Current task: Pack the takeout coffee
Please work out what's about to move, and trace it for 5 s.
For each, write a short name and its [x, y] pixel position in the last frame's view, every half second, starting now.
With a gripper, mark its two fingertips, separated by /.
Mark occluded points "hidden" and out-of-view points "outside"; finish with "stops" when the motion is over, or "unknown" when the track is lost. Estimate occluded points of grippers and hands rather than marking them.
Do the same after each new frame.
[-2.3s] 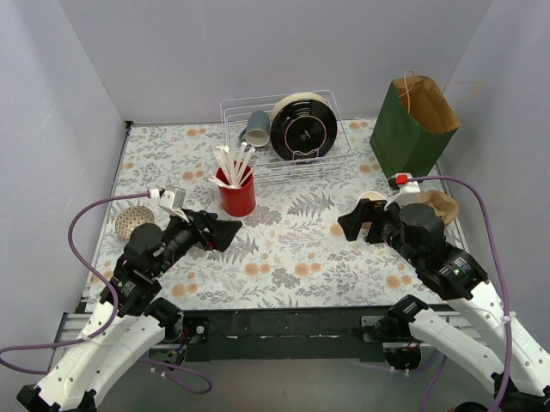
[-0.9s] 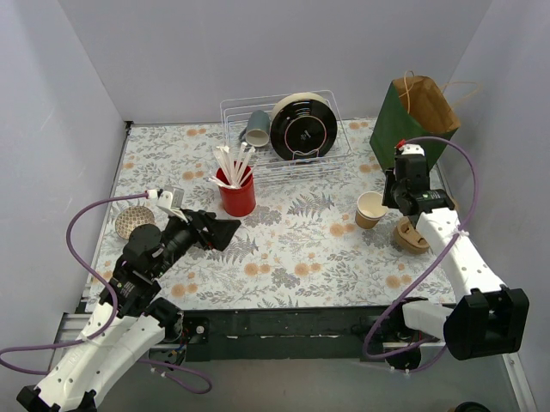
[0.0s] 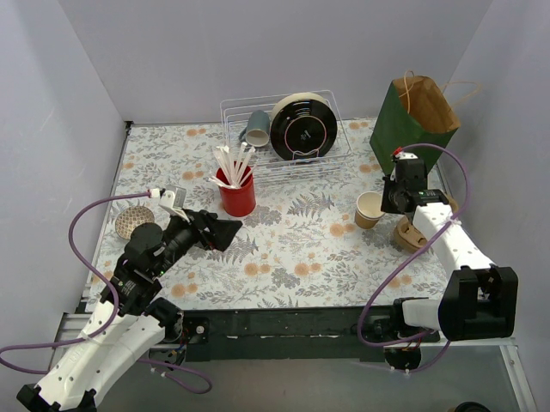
inner brown paper cup: [370, 209] [369, 206] [368, 205] [367, 207] [369, 207] [368, 206] [364, 204] [357, 201] [351, 202] [350, 200] [331, 204]
outer brown paper cup: [369, 212] [368, 209] [366, 209] [365, 211] [367, 211] [366, 210] [362, 208] [354, 206] [346, 213] [343, 220] [343, 220]
robot's left gripper: [217, 214]/[241, 220] [217, 214]/[241, 221] [220, 215]/[243, 223] [231, 215]/[254, 223] [250, 196]/[272, 204] [255, 192]/[276, 200] [255, 191]/[277, 201] [293, 202]/[311, 207] [322, 210]/[326, 210] [332, 208]/[336, 208] [312, 202]/[328, 203]
robot's right gripper: [385, 205]/[388, 206] [386, 203]/[386, 203] [383, 200]/[384, 200] [378, 203]/[384, 203] [383, 198]/[389, 199] [386, 201]/[386, 201] [385, 202]/[385, 202] [375, 193]/[375, 193] [368, 200]/[368, 200] [366, 200]/[366, 200] [362, 190]/[362, 190]

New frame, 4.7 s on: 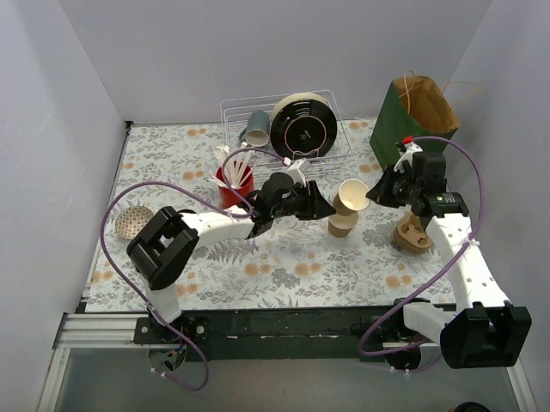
inner brown paper cup: [351, 197] [314, 211] [290, 260] stops
outer brown paper cup: [343, 220] [343, 220] hidden [343, 220] [343, 220] hidden hidden hidden [364, 209] hidden hidden
robot's left gripper: [328, 211]/[334, 210] [278, 192]/[304, 197] [218, 207]/[248, 215] [210, 210]/[241, 217] [209, 210]/[240, 217] [203, 209]/[234, 214] [193, 209]/[224, 206] [179, 229]/[203, 211] [169, 253]/[192, 232] [169, 233]/[178, 212] [174, 236]/[180, 220]
robot's right gripper: [369, 194]/[369, 194] [331, 203]/[331, 203] [303, 250]/[303, 250] [302, 251]/[303, 251] [305, 228]/[312, 226] [315, 230]/[321, 228] [334, 221]/[338, 220] [340, 215]/[345, 213] [342, 199]/[348, 197] [348, 206]/[354, 204] [348, 206]/[354, 205]

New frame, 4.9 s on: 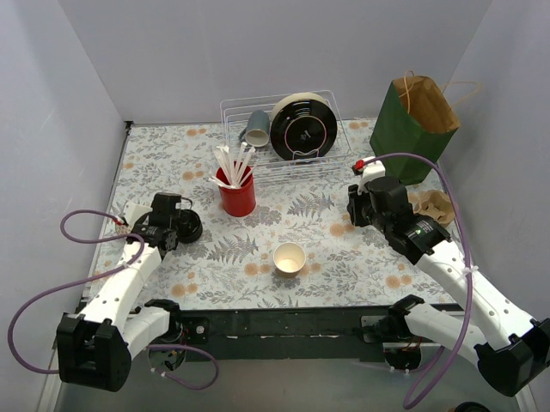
black plastic lid: [186, 224] [187, 223] [188, 222] [190, 217] [193, 211] [195, 205] [214, 225] [229, 242] [230, 244] [232, 248] [234, 248]
robot's left gripper: [173, 234]/[179, 217] [176, 237]/[181, 225] [179, 235]/[181, 228] [180, 234]/[181, 232] [178, 230]/[179, 227] [185, 216]/[186, 214] [216, 235]/[218, 234] [220, 248]/[222, 247] [222, 250]/[223, 249] [222, 253]/[223, 252] [209, 223]/[231, 211]
robot's right gripper: [348, 206]/[354, 205] [348, 207]/[354, 205] [348, 207]/[354, 205] [350, 206]/[356, 204] [350, 206]/[356, 204] [311, 216]/[317, 210] [273, 261]/[274, 243] [248, 263]/[242, 252] [246, 257]/[234, 248] [239, 255]/[233, 252] [239, 260]/[236, 257]

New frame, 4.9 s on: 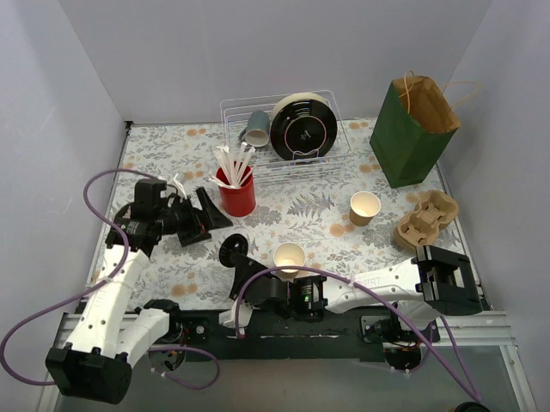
black plastic lid: [234, 251] [234, 232] [279, 230] [286, 263] [286, 261] [287, 257] stops
robot's left gripper: [211, 235]/[231, 222] [194, 188]/[220, 180] [216, 219]/[234, 220] [230, 232]/[243, 232] [253, 242]/[268, 243] [257, 248]/[271, 248] [258, 252]/[272, 251] [260, 254]/[274, 253] [262, 254]/[276, 254] stops
robot's right gripper: [239, 258]/[235, 256] [242, 238]/[244, 232] [289, 233]/[291, 230] [293, 259]/[294, 258] [292, 256]/[294, 256] [292, 252]/[293, 252] [292, 251]/[293, 252] [293, 249]/[294, 249] [293, 248]/[295, 249] [295, 249]/[298, 250] [300, 244]/[305, 245]

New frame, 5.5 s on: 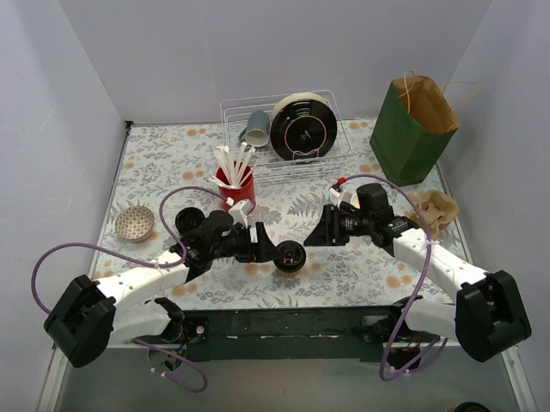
inner brown paper cup: [289, 260] [289, 260] [290, 259] [290, 259] [291, 257] [291, 252] [291, 251] [293, 249] stops
black plastic lid: [290, 256] [290, 256] [290, 256] [290, 257] [291, 255] [291, 249] [291, 246] [293, 245] stops
robot's left gripper: [264, 254]/[281, 254] [268, 253]/[284, 253] [273, 253]/[286, 254] [276, 254]/[286, 253] [275, 252]/[286, 250] [270, 243]/[288, 244] [262, 239]/[283, 239] [262, 255]/[280, 252] [271, 250]/[286, 247] [273, 251]/[287, 247] [256, 246]/[278, 240]
robot's right gripper: [304, 242]/[311, 242] [301, 250]/[308, 250] [301, 254]/[305, 254] [301, 254]/[305, 254] [300, 250]/[305, 250] [299, 244]/[308, 243] [296, 234]/[305, 230] [292, 237]/[299, 231] stops

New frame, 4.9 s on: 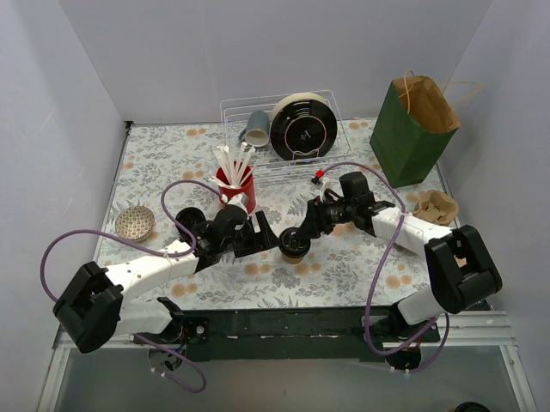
inner brown paper cup: [294, 246] [292, 246] [292, 245] [290, 247] [286, 250] [284, 253] stops
black plastic lid: [295, 242] [292, 241] [292, 242] [290, 243] [286, 247] stops
robot's left gripper: [258, 247]/[279, 241] [258, 226]/[281, 225] [275, 218]/[293, 221] [279, 225]/[295, 227] [264, 231]/[280, 229] [257, 241]/[272, 238] [257, 245]/[271, 241] [258, 243]/[273, 240] [254, 239]/[269, 236] [256, 257]/[269, 252] [262, 255]/[269, 252]
robot's right gripper: [294, 236]/[300, 232] [290, 223]/[302, 216] [316, 237]/[319, 236] [310, 265]/[311, 265] [302, 265]/[308, 264] [295, 246]/[306, 246] [292, 253]/[304, 254] [290, 248]/[304, 248] [282, 245]/[299, 241] [284, 246]/[297, 243] [284, 246]/[295, 243]

